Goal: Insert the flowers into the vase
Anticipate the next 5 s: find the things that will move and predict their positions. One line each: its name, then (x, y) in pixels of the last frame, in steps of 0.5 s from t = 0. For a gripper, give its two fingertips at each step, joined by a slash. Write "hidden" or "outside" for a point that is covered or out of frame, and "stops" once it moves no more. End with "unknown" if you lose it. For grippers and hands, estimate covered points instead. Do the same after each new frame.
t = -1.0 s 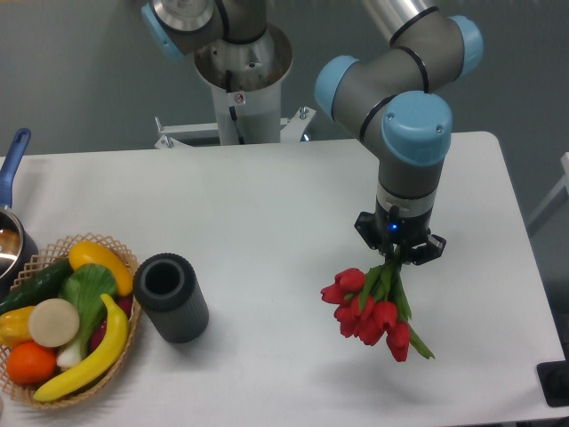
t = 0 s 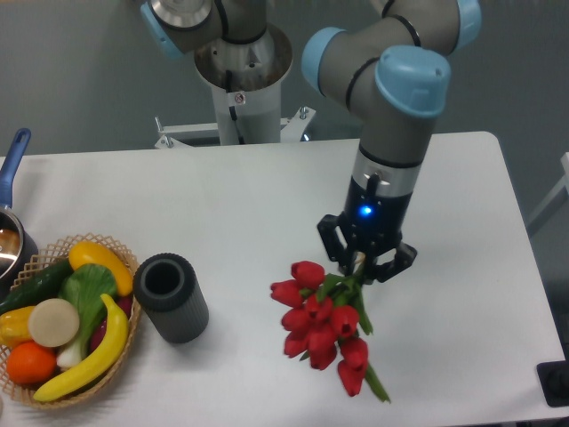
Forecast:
red tulip bouquet: (327, 320) (275, 320) (212, 312) (138, 296) (107, 288) (101, 290) (103, 295) (112, 293) (126, 286) (136, 284) (144, 277)
dark gray ribbed vase: (172, 298) (172, 298) (172, 298) hidden (172, 298) (172, 298) (172, 298) (172, 298) (176, 294) (181, 290) (184, 289)
gripper: (350, 287)/(350, 287) (288, 315)/(288, 315) (237, 316)/(237, 316) (148, 301)/(148, 301) (123, 282)/(123, 282) (119, 291)/(119, 291) (125, 298)/(123, 296) (132, 295)/(130, 291) (149, 289)/(145, 283) (160, 290)/(154, 283) (164, 293)/(153, 279)

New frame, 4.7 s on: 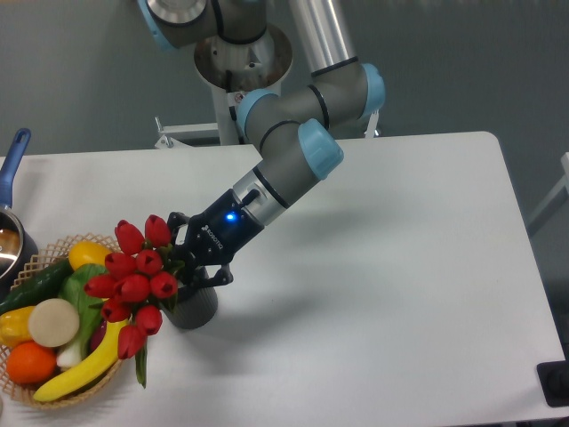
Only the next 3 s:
red tulip bouquet: (139, 284) (147, 273) (155, 263) (161, 254) stops
gripper: (161, 291)/(154, 282) (168, 296)/(150, 273) (187, 280)/(151, 237) (195, 269)/(157, 226) (224, 251)/(181, 211) (307, 221)/(257, 202) (366, 219)/(317, 207)

